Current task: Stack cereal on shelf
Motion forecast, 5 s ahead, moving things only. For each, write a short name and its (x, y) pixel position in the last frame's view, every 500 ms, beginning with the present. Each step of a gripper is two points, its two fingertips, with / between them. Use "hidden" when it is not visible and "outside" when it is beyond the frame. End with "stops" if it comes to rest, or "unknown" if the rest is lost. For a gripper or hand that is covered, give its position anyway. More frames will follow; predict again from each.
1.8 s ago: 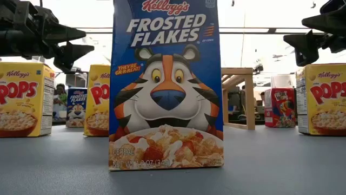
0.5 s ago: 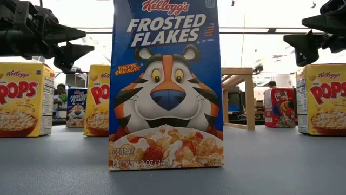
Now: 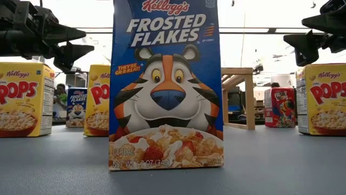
robot's right gripper: (301, 37)/(285, 49) (301, 37)/(285, 49) (301, 37)/(285, 49) (301, 37)/(285, 49) (301, 37)/(285, 49) (298, 32)/(283, 45) (295, 13)/(282, 29) (280, 24)/(272, 35) outside/(310, 10) (336, 13)/(321, 28) (330, 33)/(320, 44)

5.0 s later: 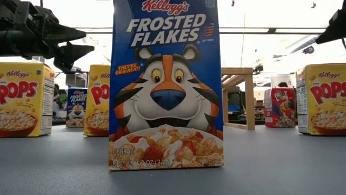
yellow Corn Pops box: (328, 100) (328, 100) (328, 100) (327, 100) (325, 100) (322, 91) (292, 60) (262, 28) (236, 13) (219, 18) (209, 25)
robot's right gripper: (330, 33)/(320, 44) (331, 44)/(319, 52) (337, 57)/(318, 65) (341, 78)/(325, 82) (338, 81)/(327, 83) (333, 69)/(324, 72) (294, 4)/(291, 10) (269, 1)/(269, 5) (248, 1)/(246, 6) (230, 7)/(232, 9) (222, 24)/(225, 25)

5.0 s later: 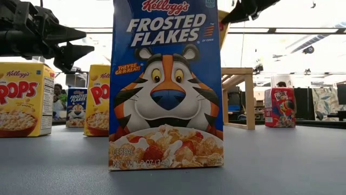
robot's right gripper: (222, 24)/(225, 25) (218, 40)/(221, 40) (215, 50)/(216, 51) (216, 57)/(217, 58) (217, 57)/(217, 58) (223, 53)/(225, 53) (230, 32)/(232, 37) (237, 6)/(233, 14) (259, 8)/(247, 20) (260, 3)/(245, 19) (261, 10)/(245, 26)

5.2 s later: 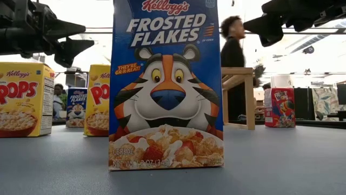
yellow Corn Pops box: (23, 100) (23, 100) (23, 100) (23, 100) (23, 100) (23, 100) (23, 100) (23, 100) (22, 100) (22, 99) (29, 71)
robot's left gripper: (93, 43)/(86, 31) (87, 53)/(82, 44) (83, 42)/(75, 29) (52, 39)/(38, 28) (32, 65)/(18, 57) (31, 72)/(17, 65) (33, 60)/(16, 49) (31, 67)/(15, 62) (29, 77)/(13, 74) (26, 79)/(12, 75) (30, 58)/(19, 52)
robot's right gripper: (259, 10)/(244, 26) (259, 14)/(244, 29) (259, 17)/(244, 32) (258, 16)/(244, 31) (257, 12)/(244, 29) (254, 16)/(241, 34) (250, 19)/(237, 38) (253, 18)/(239, 37) (256, 13)/(241, 33) (256, 12)/(241, 33) outside/(237, 15)

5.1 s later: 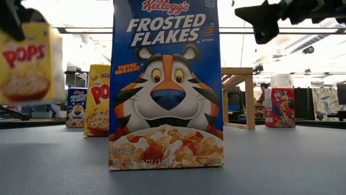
yellow Corn Pops box: (30, 64) (61, 22) (82, 17) hidden hidden hidden hidden hidden hidden hidden (219, 10)
robot's left gripper: (35, 47)/(23, 39) (60, 5)/outside outside outside outside outside outside outside outside outside outside
robot's right gripper: outside/(235, 10) outside outside outside/(182, 9) outside/(181, 13) outside/(179, 12) outside/(179, 13) (177, 4)/(178, 12) (179, 3)/(181, 11) outside/(209, 1) (234, 11)/(234, 17)

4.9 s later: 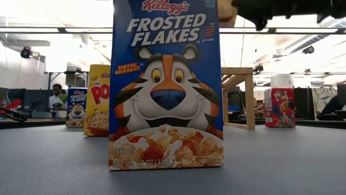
yellow Corn Pops box: (219, 4) (219, 34) (215, 50) (215, 53) stops
robot's left gripper: outside outside outside (161, 0)/outside (162, 9)/(160, 1) (159, 22)/(157, 14) (152, 45)/(149, 38) (134, 61)/(128, 52) (129, 61)/(121, 48) (121, 87)/(111, 76) (118, 90)/(112, 84)
robot's right gripper: (233, 6)/(232, 12) (229, 36)/(229, 40) (224, 52)/(224, 56) (224, 58)/(223, 61) (224, 56)/(224, 60) (235, 45)/(235, 50) (251, 15)/(248, 23) outside/(252, 9) (255, 10)/(248, 20) (254, 15)/(248, 25) (253, 17)/(247, 27)

